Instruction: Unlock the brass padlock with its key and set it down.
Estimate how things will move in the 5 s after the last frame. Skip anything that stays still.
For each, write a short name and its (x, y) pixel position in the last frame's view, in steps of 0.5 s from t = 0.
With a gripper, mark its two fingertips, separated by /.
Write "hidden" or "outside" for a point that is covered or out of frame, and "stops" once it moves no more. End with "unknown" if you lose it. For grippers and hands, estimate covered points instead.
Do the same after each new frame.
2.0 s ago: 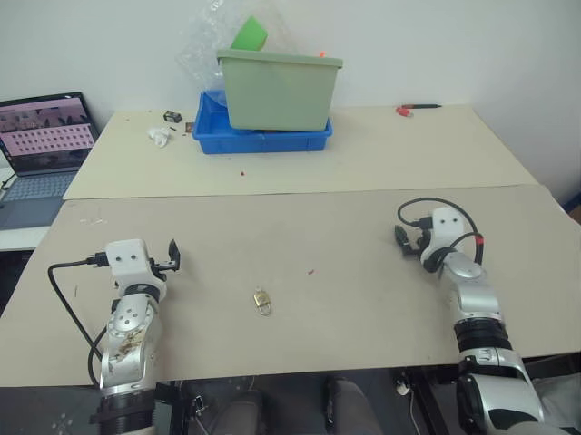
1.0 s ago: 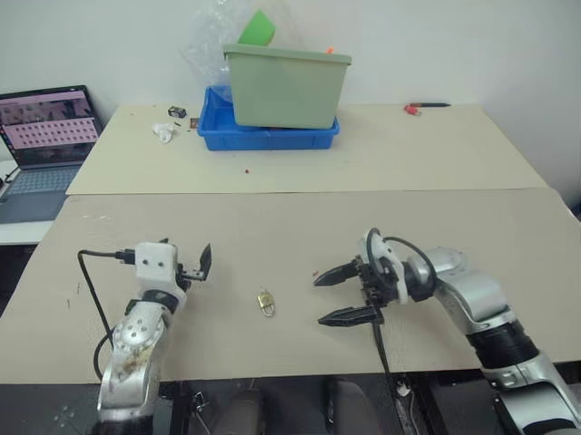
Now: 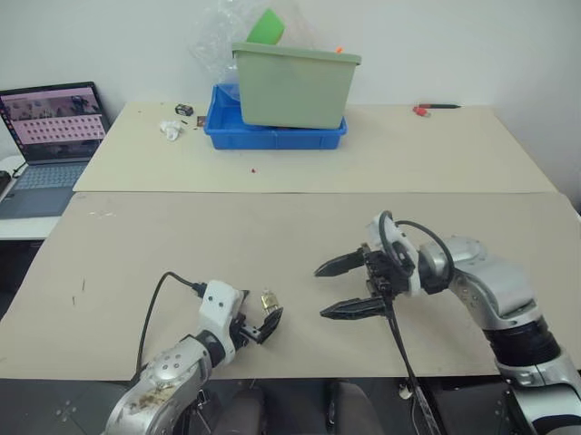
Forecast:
brass padlock: (271, 305) (271, 305) (255, 284) (239, 260) (243, 266) (244, 297) (243, 299) (240, 304) (242, 298) stops
small silver key: (267, 291) (267, 291) (246, 272) (229, 247) (243, 248) (253, 285) (257, 293) stops
left gripper: (249, 291)/(282, 308) (245, 295)/(278, 307) (241, 278)/(256, 285) (229, 253)/(239, 265) (241, 252)/(240, 269) (251, 288)/(241, 299) (254, 263)/(231, 293) (252, 248)/(254, 295) (253, 278)/(263, 322) (231, 279)/(241, 319) (243, 275)/(251, 311)
right gripper: (320, 314)/(314, 274) (309, 303)/(304, 262) (301, 298)/(300, 258) (295, 294)/(296, 255) (281, 288)/(288, 252) (276, 285)/(292, 250) (279, 281)/(295, 246) (277, 283)/(290, 247) (298, 307)/(307, 271) (319, 312)/(325, 276) (315, 303)/(321, 266)

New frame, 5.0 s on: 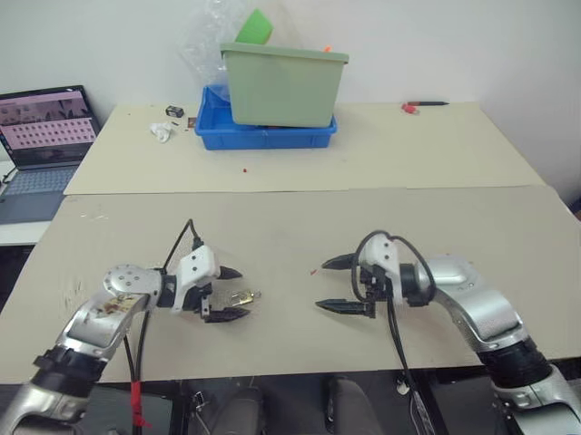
brass padlock: (241, 298) (241, 297) (242, 276) (251, 233) (261, 235) (266, 237) (264, 236) (258, 229) (268, 237) stops
small silver key: (256, 295) (256, 293) (258, 273) (268, 230) (276, 233) (282, 236) (281, 235) (273, 229) (284, 238) stops
left gripper: (243, 275)/(251, 311) (245, 279)/(253, 306) (249, 268)/(253, 281) (260, 223)/(260, 238) (269, 227)/(268, 240) (275, 227)/(275, 242) (273, 227)/(273, 241) (265, 221)/(266, 236) (277, 228)/(277, 243) stops
right gripper: (315, 303)/(321, 266) (313, 299)/(321, 261) (310, 288)/(320, 252) (296, 259)/(313, 230) (281, 247)/(300, 227) (281, 239)/(293, 227) (279, 236)/(281, 233) (271, 230)/(273, 227) (278, 217)/(281, 214) (279, 233)/(281, 229) (273, 236)/(276, 232)

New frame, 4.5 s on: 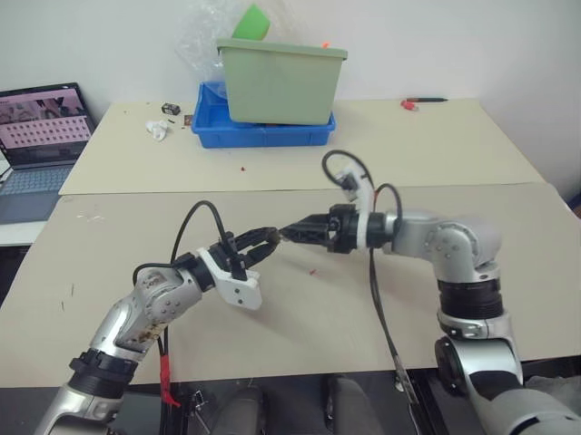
brass padlock: (268, 237) (268, 237) (268, 237) (267, 236) (265, 233) (277, 235) (289, 244) (283, 248) (281, 247) (283, 243) (282, 240)
small silver key: (284, 238) (284, 238) (284, 238) (283, 238) (282, 235) (293, 238) (306, 247) (301, 252) (300, 249) (302, 243) (303, 238)
left gripper: (277, 228)/(277, 243) (277, 228)/(277, 243) (277, 228)/(277, 244) (275, 228)/(275, 243) (272, 218)/(278, 249) (270, 223)/(276, 247) (274, 240)/(273, 244) (277, 240)/(276, 243) stops
right gripper: (279, 233)/(281, 229) (273, 236)/(276, 232) (268, 239)/(272, 235) (265, 238)/(269, 235) (267, 236)/(270, 233) (280, 239)/(282, 236) (294, 248)/(296, 245) (288, 253)/(290, 250) (286, 251)/(288, 247) (288, 245)/(290, 241) (289, 241)/(290, 237)

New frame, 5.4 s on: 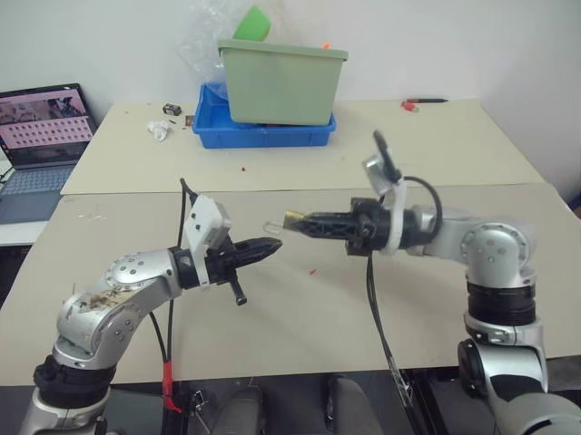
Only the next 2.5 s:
brass padlock: (285, 223) (308, 252) (313, 277) (316, 281) stops
small silver key: (307, 224) (327, 250) (330, 275) (333, 279) stops
left gripper: (282, 241)/(281, 245) (280, 248)/(279, 252) (276, 271)/(276, 274) (275, 268)/(274, 272) (277, 267)/(277, 271) (281, 271)/(281, 274)
right gripper: (293, 226)/(295, 221) (312, 253)/(314, 249) (314, 276)/(316, 274) (313, 275)/(317, 271) (340, 271)/(352, 259) (360, 272)/(375, 248)

